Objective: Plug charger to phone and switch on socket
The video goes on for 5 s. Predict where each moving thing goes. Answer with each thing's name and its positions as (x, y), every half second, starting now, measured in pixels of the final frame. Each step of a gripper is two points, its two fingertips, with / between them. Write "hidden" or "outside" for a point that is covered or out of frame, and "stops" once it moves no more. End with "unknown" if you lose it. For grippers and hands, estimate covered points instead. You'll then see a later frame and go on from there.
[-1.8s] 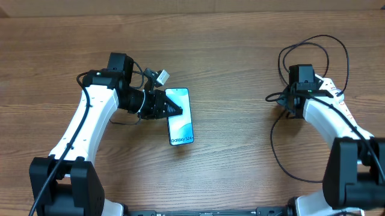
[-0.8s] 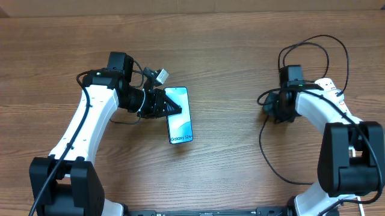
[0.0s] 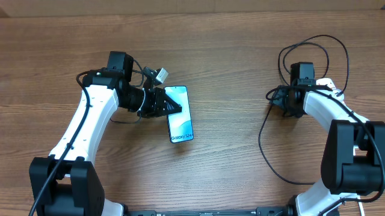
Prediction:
Galaxy smartphone: (179, 114) (179, 113) (179, 113) (180, 106) (181, 89) (183, 79) stops
black charger cable plug: (273, 103) (272, 104) (268, 106) (249, 105) (236, 117) (222, 123) (206, 123) (195, 122) (194, 117) stops
robot's left gripper: (179, 109)/(179, 109) (179, 108)/(179, 108) (179, 108)/(179, 108) (179, 107)/(179, 107) (180, 79)/(180, 79) (183, 74)/(183, 74) stops
robot's right gripper: (275, 99)/(289, 107) (272, 99)/(281, 103) (270, 101)/(271, 101) (249, 106)/(249, 106) (236, 126)/(236, 126) (221, 136)/(221, 136) (211, 121)/(211, 121) (197, 124)/(197, 124) (196, 123)/(196, 123) stops

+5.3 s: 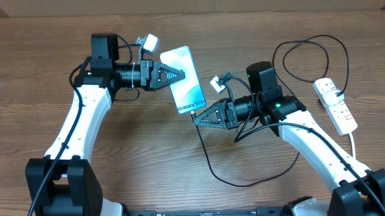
Galaxy smartphone: (183, 80) (183, 80) (183, 80) (183, 80) (183, 80) (169, 75) (156, 71) (156, 71) (156, 71) (157, 72) (162, 73)
black charger cable plug: (194, 116) (194, 115) (196, 115) (191, 116) (191, 119) (213, 122) (233, 125) (233, 125) (231, 125) (225, 121) (204, 124)
robot's left gripper: (183, 76)/(183, 76) (183, 76)/(183, 76) (183, 76)/(183, 76) (183, 76)/(183, 76) (182, 75)/(182, 75) (155, 67)/(155, 67) stops
robot's right gripper: (196, 121)/(196, 121) (196, 121)/(196, 121) (201, 116)/(201, 116) (197, 118)/(197, 118) (192, 122)/(192, 122) (232, 116)/(232, 116) (236, 123)/(236, 123) (232, 125)/(237, 125) (233, 125)/(234, 125) (225, 129)/(226, 129) (205, 125)/(205, 125)

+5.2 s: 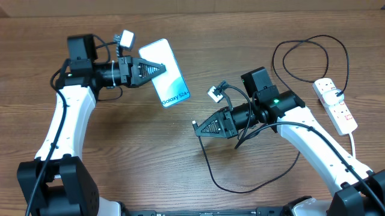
Galaxy smartphone: (164, 73) (179, 79) stops
black charger cable plug: (195, 126) (194, 124) (194, 115) (194, 115) (194, 115) (194, 117) (194, 118) (193, 116) stops
robot's left gripper: (165, 69)/(165, 69) (179, 75)/(179, 75) stops
robot's right gripper: (198, 133)/(198, 133) (197, 130)/(197, 130) (197, 121)/(197, 121) (197, 125)/(197, 125) (196, 122)/(196, 122) (197, 125)/(197, 125) (196, 125)/(196, 125) (195, 122)/(195, 122) stops

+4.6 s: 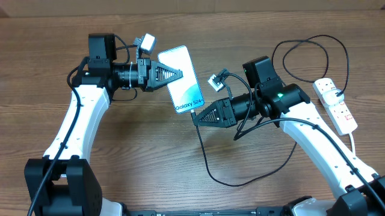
Galaxy smartphone: (181, 79) (180, 79) (180, 79) (181, 78) (182, 78) (183, 77) (184, 77) (187, 78) (189, 80) (186, 82) (158, 83)
black charger cable plug: (193, 114) (193, 114) (192, 113) (193, 113) (193, 113) (193, 113) (199, 112) (200, 113) (201, 114) (213, 116) (227, 113)
robot's left gripper: (180, 75)/(180, 75) (180, 74)/(180, 74) (180, 74)/(180, 74) (180, 73)/(180, 73) (180, 72)/(180, 72) (184, 74)/(184, 74) (185, 74)/(185, 74) (187, 75)/(187, 75) (188, 77)/(188, 77) (190, 78)/(190, 78) (161, 77)/(161, 77)
robot's right gripper: (196, 122)/(196, 122) (195, 121)/(195, 121) (195, 121)/(195, 121) (195, 120)/(195, 120) (194, 118)/(194, 118) (193, 117)/(193, 117) (201, 114)/(201, 114) (202, 113)/(202, 113) (203, 114)/(203, 114) (220, 118)/(220, 118) (237, 105)/(237, 105)

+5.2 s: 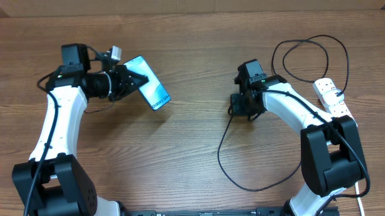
Galaxy smartphone: (147, 83) (145, 86) (145, 87) (148, 83) (156, 73) (164, 69) (176, 75) (182, 78) (180, 78) stops
black charger cable plug: (233, 111) (233, 111) (231, 113) (222, 115) (206, 120) (196, 122) (194, 118) (193, 116) stops
robot's left gripper: (146, 81)/(146, 81) (144, 83)/(144, 83) (144, 84)/(144, 84) (145, 84)/(145, 84) (151, 65)/(151, 65) (174, 70)/(174, 70) (180, 74)/(180, 74) (182, 74)/(182, 74) (178, 73)/(178, 73) stops
robot's right gripper: (237, 110)/(238, 110) (232, 109)/(242, 111) (225, 113)/(233, 115) (228, 115)/(228, 115) (214, 100)/(214, 100) (196, 137)/(196, 137) (195, 127)/(195, 127) (197, 118)/(197, 118) (196, 119)/(196, 119) (196, 119)/(196, 119) (194, 116)/(194, 116)

